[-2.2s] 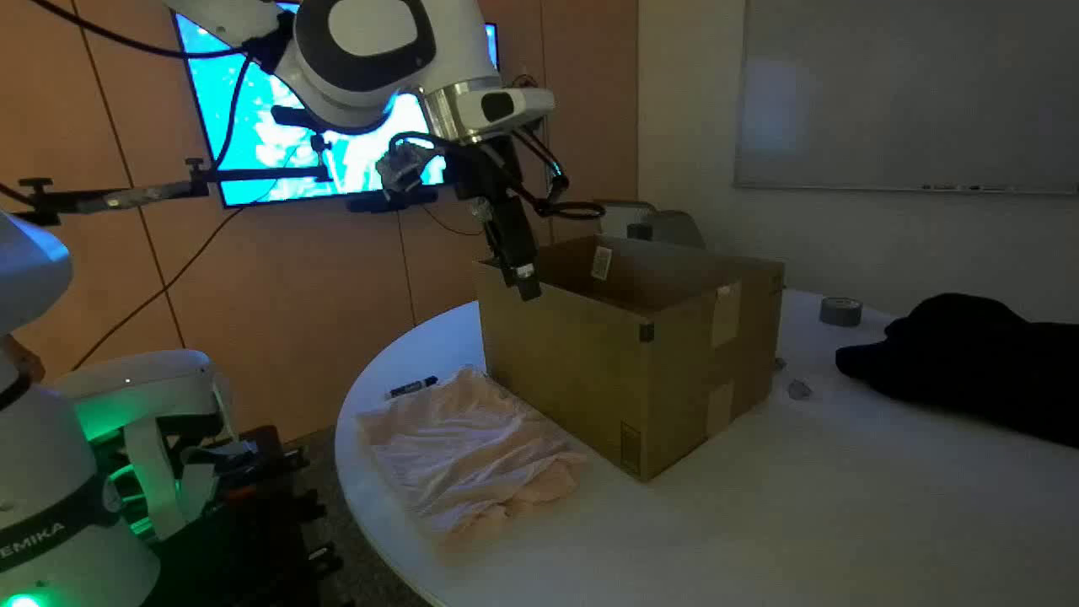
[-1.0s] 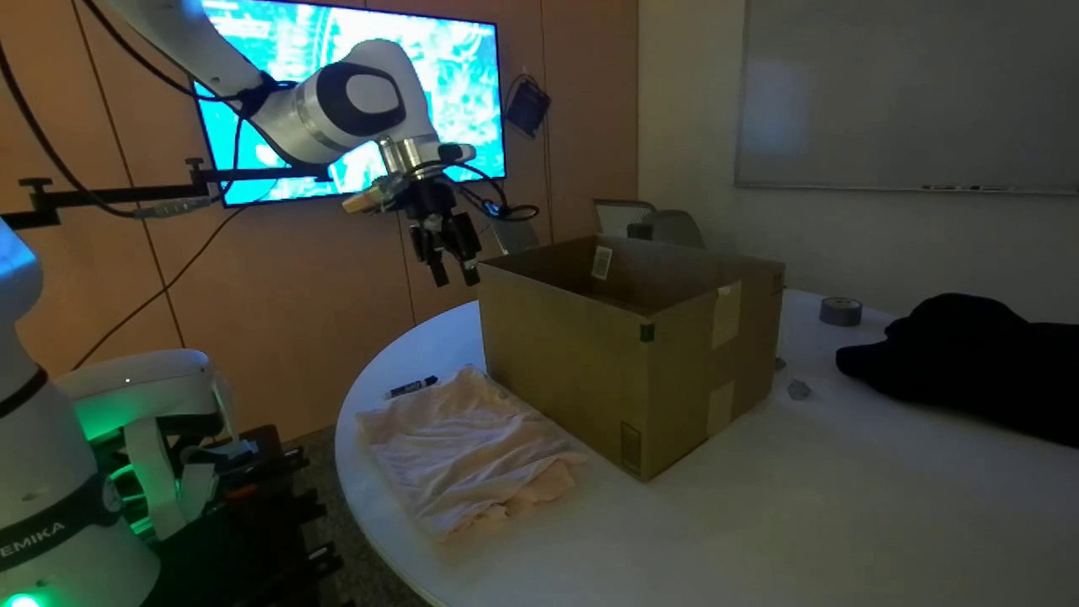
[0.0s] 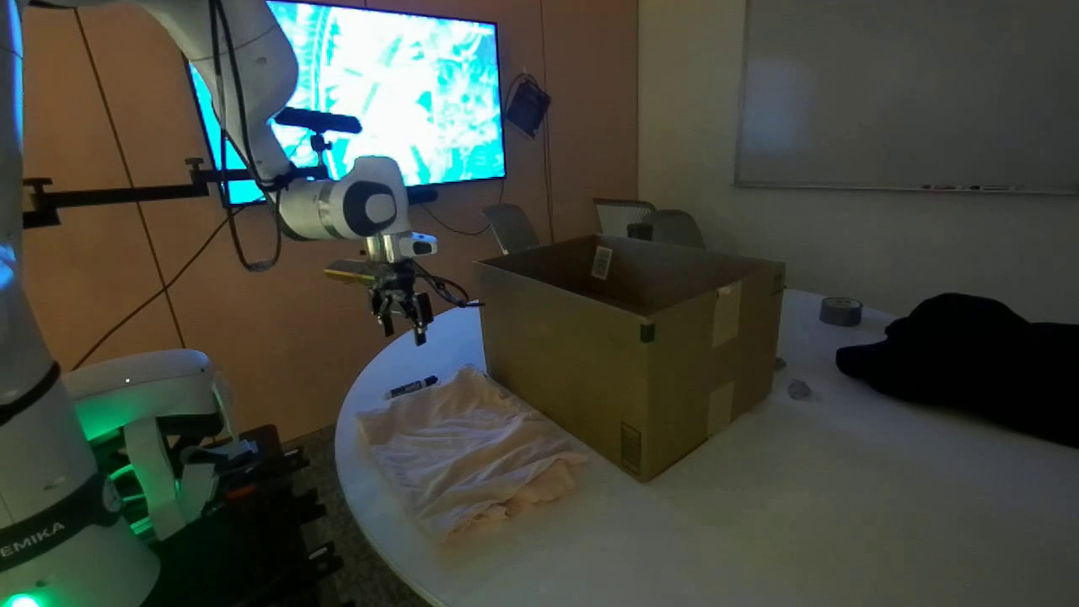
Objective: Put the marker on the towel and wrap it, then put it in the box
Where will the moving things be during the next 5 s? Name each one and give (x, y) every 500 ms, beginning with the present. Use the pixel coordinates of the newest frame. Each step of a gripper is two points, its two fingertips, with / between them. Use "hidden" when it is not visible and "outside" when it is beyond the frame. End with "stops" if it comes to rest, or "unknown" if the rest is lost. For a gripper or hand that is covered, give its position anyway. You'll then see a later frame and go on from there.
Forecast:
black and white marker: (410, 388) (410, 388) (410, 388) (410, 388) (409, 388) (410, 386) (424, 380) (453, 391) (467, 418) (469, 428) (469, 432)
gripper: (421, 342)/(391, 335) (417, 370)/(390, 359) (424, 390)/(398, 379) (429, 395)/(404, 384) (424, 391)/(412, 387) (419, 390)/(413, 389) (437, 370)/(430, 369) (471, 389)/(464, 387) (486, 420)/(482, 418) (486, 430)/(477, 424) (486, 408)/(469, 397)

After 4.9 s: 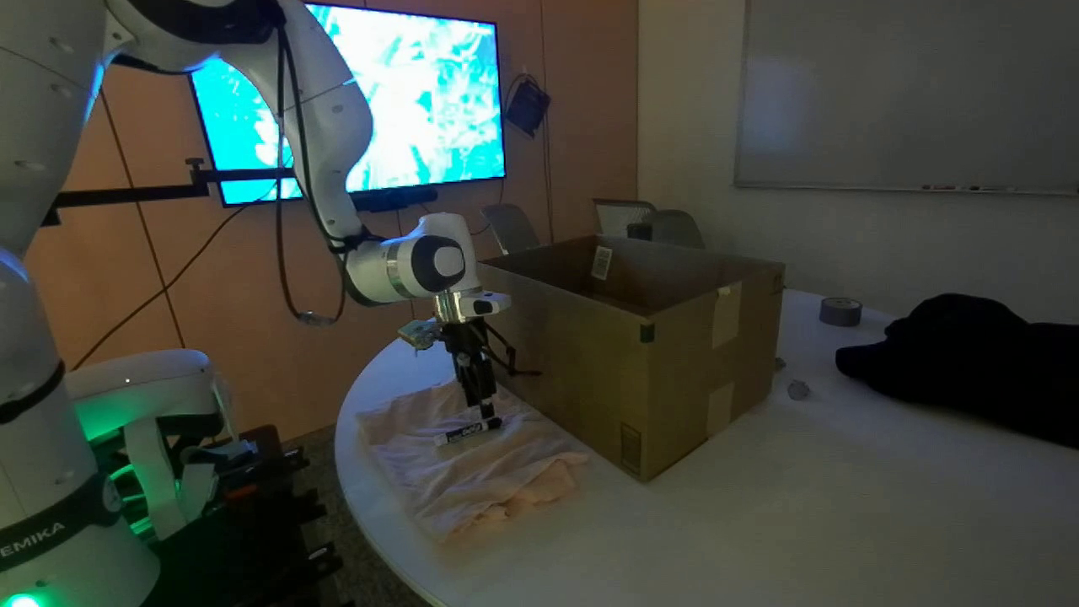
light pink towel: (469, 450) (469, 450) (469, 450) (469, 450) (471, 450) (477, 454) (483, 457) (486, 463) (490, 472) stops
gripper: (489, 416)/(474, 406) (462, 394)/(444, 382) (436, 394)/(415, 383) (436, 411)/(415, 399) (442, 410)/(430, 404) (459, 410)/(457, 409) (473, 409)/(470, 409) (486, 428)/(483, 426) (503, 448)/(500, 446) (513, 460)/(498, 443) (492, 437)/(466, 413)

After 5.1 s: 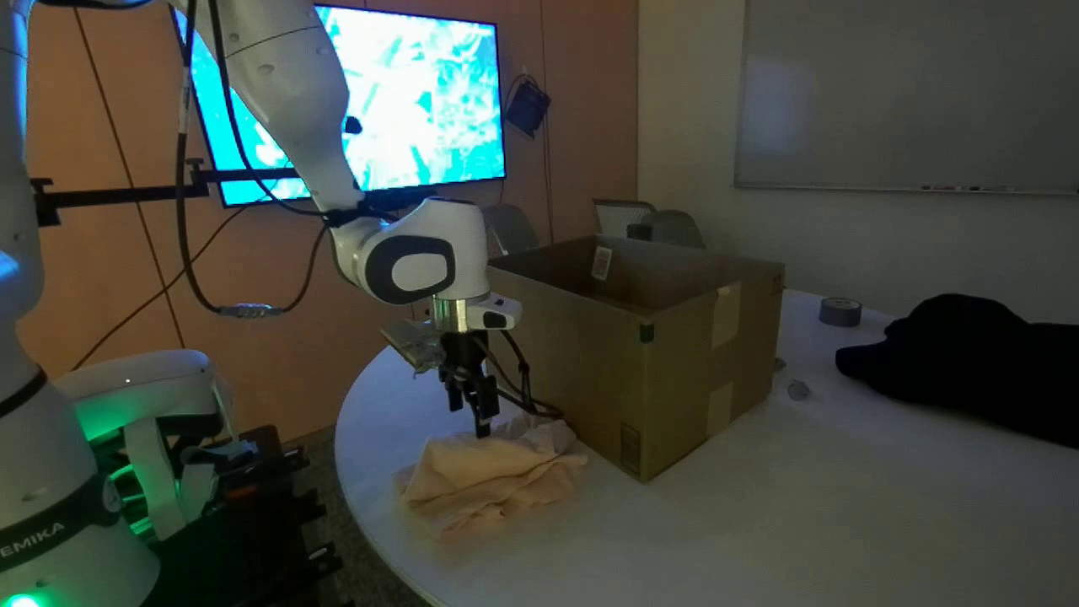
light pink towel: (492, 474) (492, 474) (494, 473) (496, 470) (498, 467) (498, 452) (492, 386) (501, 316) (529, 262) (567, 244) hidden
gripper: (483, 434)/(457, 411) (482, 455)/(458, 430) (485, 477)/(461, 450) (490, 475)/(474, 458) (493, 471)/(490, 469) (493, 454)/(493, 454) (493, 396)/(493, 396) (510, 306)/(510, 306) (538, 245)/(538, 245) (579, 236)/(578, 236) (600, 239)/(587, 236)

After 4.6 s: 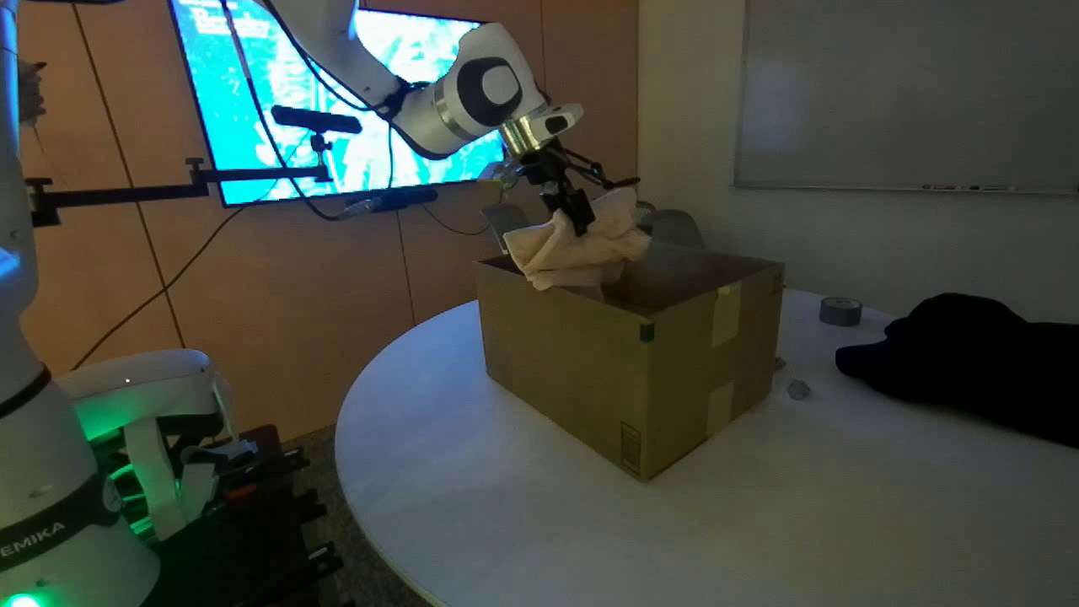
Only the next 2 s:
gripper: (586, 239)/(583, 239) (601, 238)/(586, 235) (593, 254)/(569, 252) (526, 257)/(503, 256) (432, 225)/(414, 229)

